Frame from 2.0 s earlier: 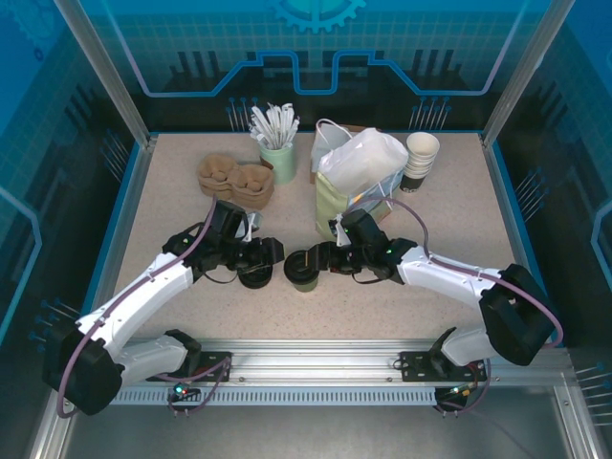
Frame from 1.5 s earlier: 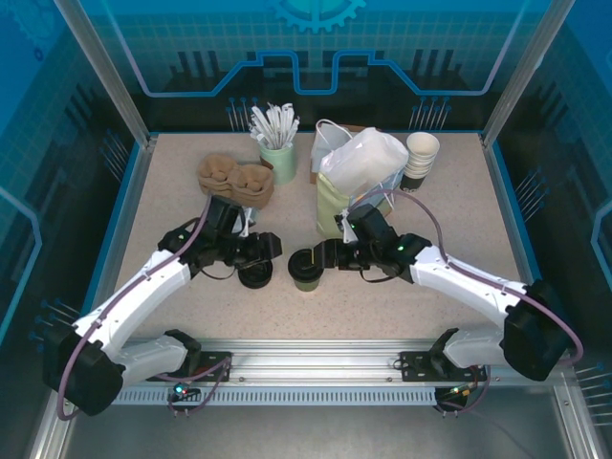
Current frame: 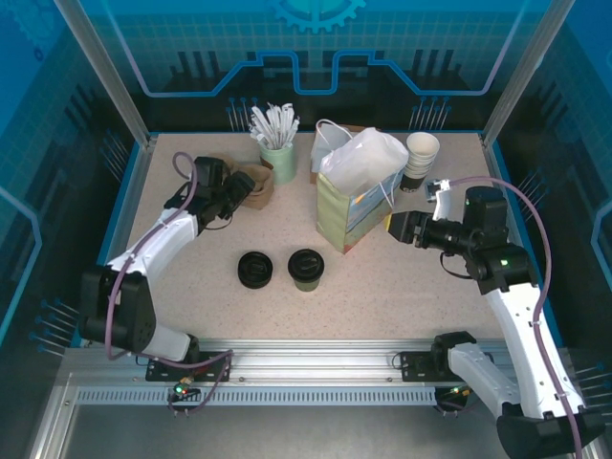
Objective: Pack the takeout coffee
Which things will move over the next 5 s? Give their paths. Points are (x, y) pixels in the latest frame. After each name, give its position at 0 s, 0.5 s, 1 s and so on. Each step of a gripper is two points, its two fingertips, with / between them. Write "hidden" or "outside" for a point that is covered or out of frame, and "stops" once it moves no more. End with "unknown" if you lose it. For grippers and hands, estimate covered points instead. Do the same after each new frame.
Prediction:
brown pulp cup carrier: (235, 178) (235, 178) (235, 177) (235, 177) (236, 175) (236, 173) (234, 169) (230, 163) (236, 158) (277, 154) (318, 150)
robot's left gripper: (235, 201)/(249, 185) (237, 194)/(249, 178) (237, 192)/(249, 175) (236, 192)/(247, 175) (237, 194)/(248, 178) (240, 185)/(246, 176) (241, 179)/(244, 174) (242, 175)/(242, 173) (228, 161)/(228, 160) (223, 139)/(223, 139) (297, 160)/(297, 160)
robot's right gripper: (386, 220)/(397, 220) (385, 220)/(396, 221) (387, 219)/(398, 220) (388, 219)/(399, 220) (388, 220)/(398, 222) (389, 220)/(399, 222) (389, 220)/(399, 222) (389, 220)/(399, 222) (390, 221)/(400, 223) (390, 208)/(399, 207) (389, 189)/(395, 186)

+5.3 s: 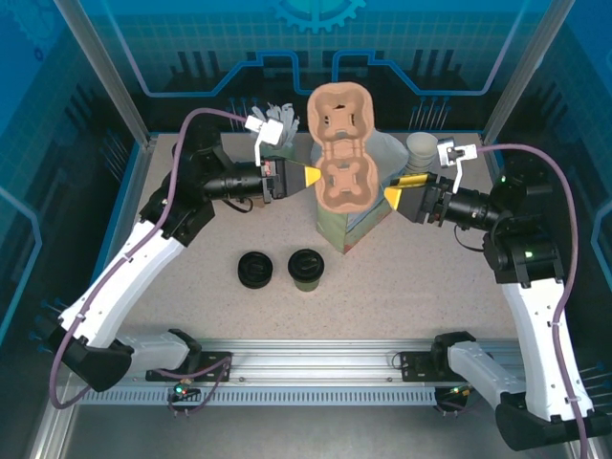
brown pulp cup carrier: (342, 147) (355, 156) (360, 152) (367, 158) (360, 193) (349, 216) (348, 218) (347, 219) (346, 221) (347, 220) (338, 214)
robot's left gripper: (319, 173)/(319, 173) (328, 181)/(328, 181) (331, 177)/(332, 177) (319, 167)/(328, 179) (330, 169)/(344, 194) (339, 200)/(347, 225) (344, 206)/(350, 230) (346, 210)/(350, 227) (346, 209)/(350, 229) (348, 213)/(351, 226) (342, 207)/(345, 218)
robot's right gripper: (387, 191)/(392, 183) (385, 195)/(389, 188) (381, 194)/(381, 194) (388, 198)/(388, 198) (383, 221)/(383, 221) (373, 240)/(373, 240) (371, 243)/(371, 243) (370, 243)/(370, 243) (371, 244)/(371, 244) (371, 243)/(372, 243) (380, 230)/(394, 228)

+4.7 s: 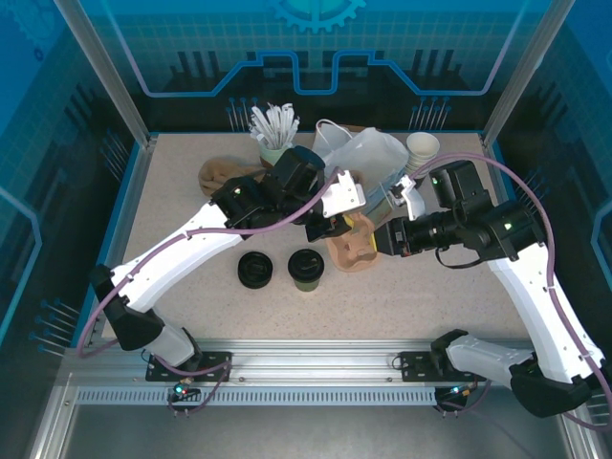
brown pulp cup carrier: (348, 220) (331, 209) (316, 210) (310, 210) (316, 212) (331, 214) (351, 214) (362, 223) (361, 230) (361, 235) (358, 240)
green and blue paper bag: (359, 188) (359, 188) (359, 188) (359, 189) (363, 196) (370, 206) (379, 217) (373, 227) (368, 236) (363, 243) (361, 247)
robot's left gripper: (348, 213)/(351, 224) (330, 200)/(334, 211) (312, 199)/(317, 210) (312, 199)/(317, 210) (314, 201)/(319, 212) (333, 199)/(337, 211) (351, 199)/(354, 211) (364, 215)/(367, 225) (362, 221)/(365, 231) (359, 225)/(362, 235) (356, 233)/(359, 243)
robot's right gripper: (372, 242)/(377, 242) (392, 207)/(409, 210) (382, 178)/(406, 190) (375, 179)/(395, 190) (387, 185)/(388, 185) (398, 197)/(398, 197) (401, 206)/(401, 206) (399, 214)/(399, 214) (394, 221)/(394, 221) (390, 228)/(390, 228) (384, 229)/(388, 230)

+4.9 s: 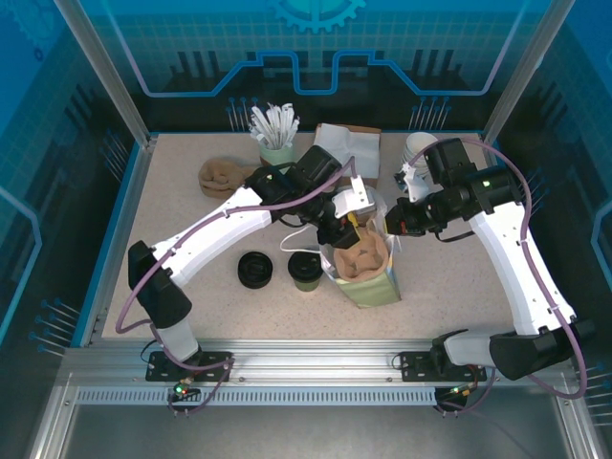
brown pulp cup carrier: (358, 241) (360, 238) (359, 233) (359, 229) (359, 225) (359, 222) (362, 228) (365, 233) (366, 234) (369, 237) (370, 238)
green and blue paper bag: (361, 247) (361, 246) (362, 245) (362, 244) (364, 243) (366, 241) (370, 242) (373, 242) stops
robot's left gripper: (357, 232)/(359, 242) (358, 231)/(360, 240) (355, 222)/(359, 233) (355, 219)/(359, 229) (356, 219)/(360, 228) (356, 216)/(360, 226) (363, 220)/(367, 230) (364, 224)/(368, 235) (364, 225)/(368, 236) (364, 229)/(368, 239) (366, 232)/(369, 243)
robot's right gripper: (386, 230)/(386, 230) (388, 222)/(402, 222) (398, 244)/(411, 247) (390, 249)/(402, 253) (388, 253)/(400, 257) (389, 259)/(400, 262) (396, 243)/(410, 246) (402, 223)/(419, 224) (393, 226)/(402, 226) (395, 228)/(395, 228) (396, 231)/(396, 231)

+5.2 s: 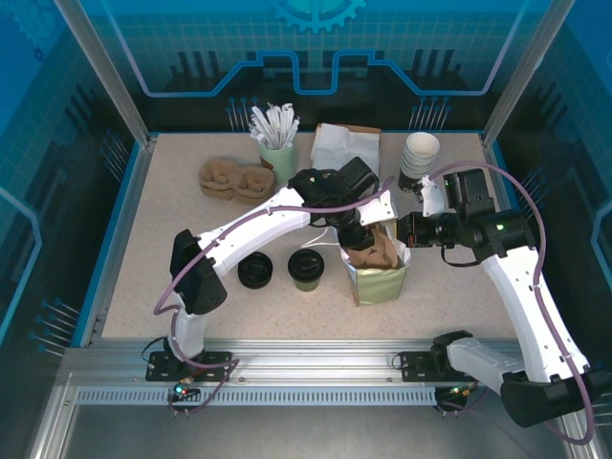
brown pulp cup carrier: (370, 238) (372, 240) (374, 243) (376, 247) (378, 248) (380, 248) (381, 246) (376, 243) (369, 240) (361, 236) (371, 241)
green and blue paper bag: (375, 245) (376, 246) (378, 248) (380, 251) (382, 250) (385, 247) (388, 241) (386, 237) (381, 234) stops
robot's left gripper: (366, 233)/(369, 244) (366, 236)/(370, 247) (368, 242)/(371, 252) (373, 248)/(375, 258) (374, 248)/(377, 262) (375, 236)/(382, 264) (378, 210)/(389, 241) (344, 184)/(370, 207) (306, 179)/(335, 194) (316, 186)/(344, 200) (341, 197)/(362, 203)
robot's right gripper: (396, 231)/(396, 231) (400, 232)/(400, 232) (408, 233)/(408, 233) (412, 234)/(412, 234) (414, 234)/(414, 234) (415, 234)/(415, 234) (416, 231)/(416, 231) (415, 226)/(415, 226) (404, 232)/(404, 232) stops

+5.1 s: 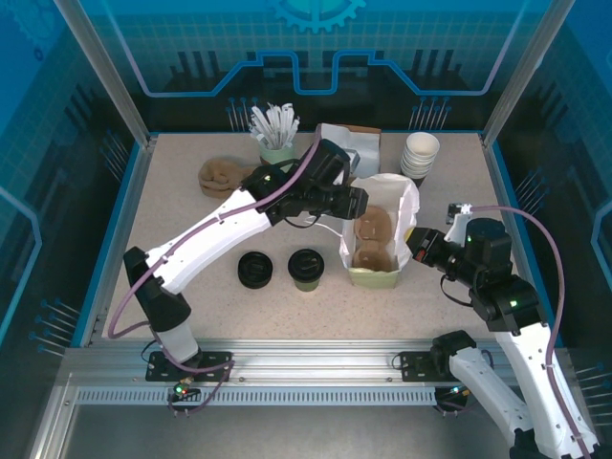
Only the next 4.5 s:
brown pulp cup carrier: (373, 242) (370, 243) (361, 242) (365, 245) (373, 245) (382, 245) (386, 245) (388, 246) (388, 247) (389, 253)
robot's left gripper: (343, 200)/(361, 204) (349, 200)/(351, 200) (352, 196)/(353, 196) (355, 196)/(356, 196) (357, 195)/(359, 196) (358, 184)/(381, 189) (377, 201)/(397, 209) (386, 236)/(398, 241) (387, 244)/(398, 248) (388, 249)/(398, 254)
robot's right gripper: (408, 233)/(408, 233) (410, 232)/(417, 236) (414, 217)/(428, 221) (408, 220)/(427, 224) (404, 226)/(411, 227) (413, 222)/(413, 222) (420, 224)/(420, 224) (422, 223)/(422, 223) (421, 225)/(421, 225) (418, 228)/(418, 228)

